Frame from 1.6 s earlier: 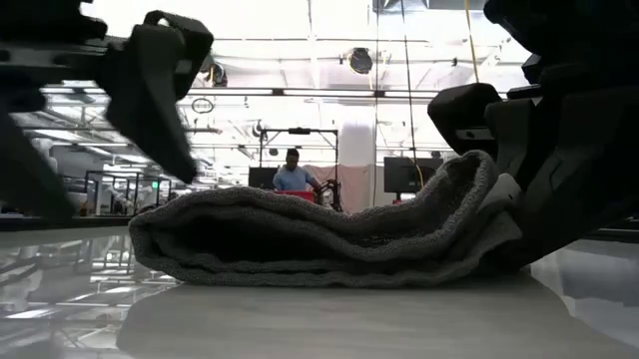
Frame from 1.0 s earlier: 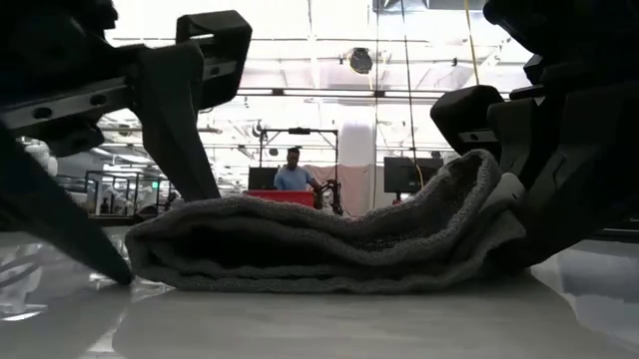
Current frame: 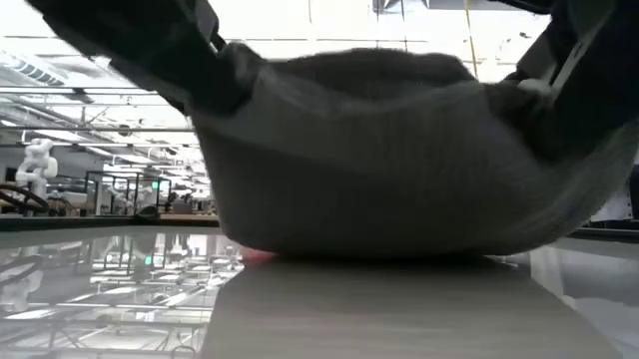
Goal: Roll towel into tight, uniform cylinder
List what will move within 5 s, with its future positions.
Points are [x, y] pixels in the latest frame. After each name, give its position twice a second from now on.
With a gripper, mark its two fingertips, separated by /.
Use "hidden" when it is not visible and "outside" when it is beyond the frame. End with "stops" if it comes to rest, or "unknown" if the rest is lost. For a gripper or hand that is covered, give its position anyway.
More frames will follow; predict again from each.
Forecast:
gray waffle-weave towel: [404, 160] [432, 184] [456, 206] [463, 211] [469, 217] [469, 221] [469, 216] [465, 194] [456, 174] [446, 155] [440, 164]
robot's left gripper: [238, 105]/[238, 104] [262, 134]/[261, 133] [279, 218]/[279, 218] [285, 260]/[285, 259] [284, 263]/[284, 263] [287, 264]/[288, 263] [287, 264]/[287, 264] [271, 254]/[271, 254] [255, 244]/[261, 229] [246, 180]/[261, 116] [134, 85]/outside
robot's right gripper: [541, 157]/[539, 158] [583, 166]/[578, 169] [627, 181]/[591, 203] outside/[561, 231] outside/[621, 217] outside/[633, 140] outside/[600, 212] outside [635, 74]/[632, 76] [626, 81]/[625, 82] [574, 105]/[574, 106]

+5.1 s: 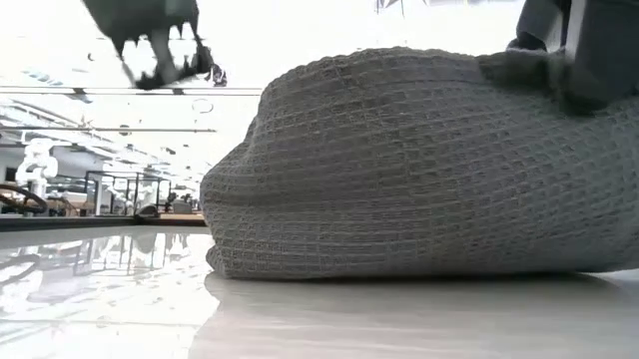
gray waffle-weave towel: [439, 168] [439, 168] [439, 174] [439, 181] [443, 192] [454, 206] [454, 211] [452, 214] [446, 214] [444, 219] [441, 219]
robot's left gripper: outside outside [311, 74]/[268, 16] [332, 143]/[288, 117] [361, 145]/[361, 142] [367, 241]/[367, 240] [367, 242]/[368, 240] [357, 250]/[358, 248] [355, 252]/[356, 250] [354, 253]/[355, 251] [348, 257]/[349, 255]
robot's right gripper: [585, 109]/[584, 110] [557, 115]/[557, 116] [553, 121]/[552, 122] [545, 122]/[545, 123] [603, 135]/[596, 142] outside/[601, 63] outside/[554, 105] outside/[589, 120] outside/[552, 115] [582, 75]/[500, 131] [594, 51]/[497, 121]

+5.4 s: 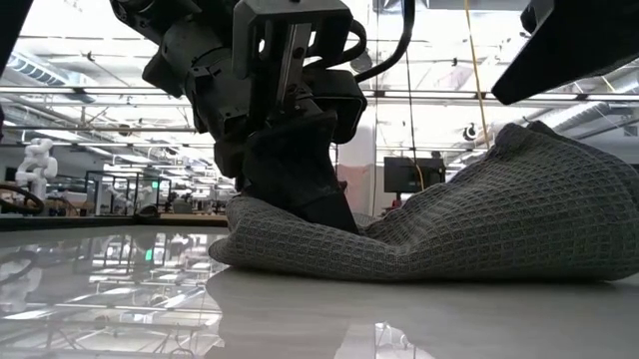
gray waffle-weave towel: [441, 219] [441, 219] [441, 219] [441, 219] [441, 219] [439, 237] [432, 244] [425, 246] [418, 247] [414, 251] [410, 256]
robot's left gripper: [346, 259]/[347, 257] [346, 258]/[347, 256] [349, 257]/[350, 255] [348, 260]/[352, 254] [346, 265]/[358, 247] [345, 266]/[357, 248] [343, 266]/[354, 247] [307, 184]/[313, 158] [267, 111]/[227, 66] [332, 196]/[301, 194] [282, 277]/[233, 295]
robot's right gripper: outside/[503, 99] [550, 81]/[482, 128] [525, 158]/[478, 166] [556, 82]/[481, 137] [544, 98]/[481, 138] [615, 165]/[492, 170] [573, 292]/[488, 253] [596, 320]/[505, 285] [590, 325]/[498, 297] [573, 320]/[494, 295] [555, 316]/[499, 298]

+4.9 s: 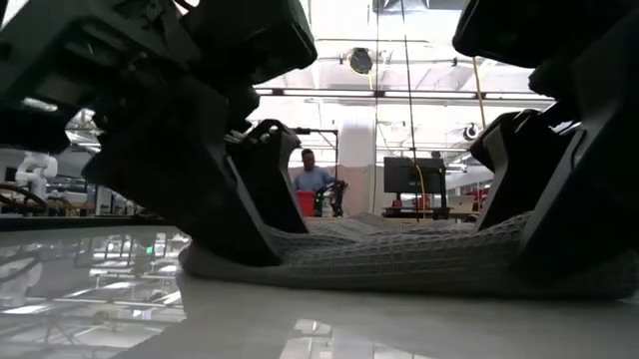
gray waffle-weave towel: [411, 258] [404, 247] [407, 249] [409, 250] [409, 237] [401, 221] [359, 195] [308, 166] [262, 184] [233, 183] [213, 170]
robot's left gripper: [295, 260]/[252, 276] [272, 206]/[251, 186] [244, 99]/[122, 28] [293, 241]/[259, 265] [268, 267]/[252, 272] [234, 253]/[231, 251] [240, 243]/[239, 239] [169, 205]/[164, 198] [69, 218]/[62, 212] outside outside
robot's right gripper: [559, 318]/[498, 297] [528, 313]/[515, 309] [500, 287]/[499, 287] [501, 288]/[501, 288] [536, 254]/[513, 260] outside/[490, 105] [506, 212]/[444, 209] [496, 192]/[490, 194] [407, 136]/[406, 139] [413, 93]/[400, 139] outside/[392, 29]

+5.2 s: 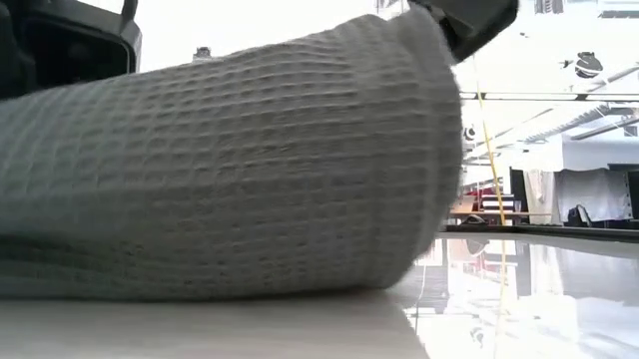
gray waffle-weave towel: [205, 170] [213, 180] [199, 193] [173, 202] [164, 202] [161, 201] [158, 199] [160, 199] [164, 195] [159, 196] [149, 199]
robot's right gripper: outside outside/[348, 44] [291, 100]/[294, 123] [263, 174]/[264, 176] [260, 177]/[261, 181] [246, 154]/[248, 159] [249, 157]/[250, 162] [250, 160]/[252, 164] stops

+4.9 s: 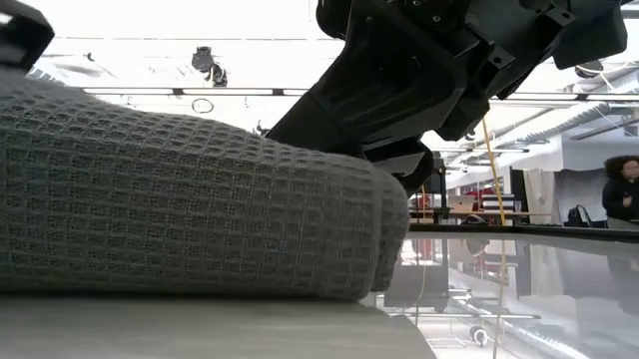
gray waffle-weave towel: [155, 199] [125, 199] [105, 204] [103, 206] [103, 206] [101, 208] [100, 205] [110, 184] [110, 162] [110, 170] [135, 184]
robot's right gripper: [255, 164]/[256, 169] [246, 144]/[248, 151] [238, 97]/[247, 137] [324, 93]/[335, 163] [321, 170]/[317, 181] [292, 172]/[278, 170] [229, 196]/[226, 192] [215, 123]/[215, 124] [230, 164]/[230, 164] [291, 181]/[288, 215] [393, 71]/[385, 131]

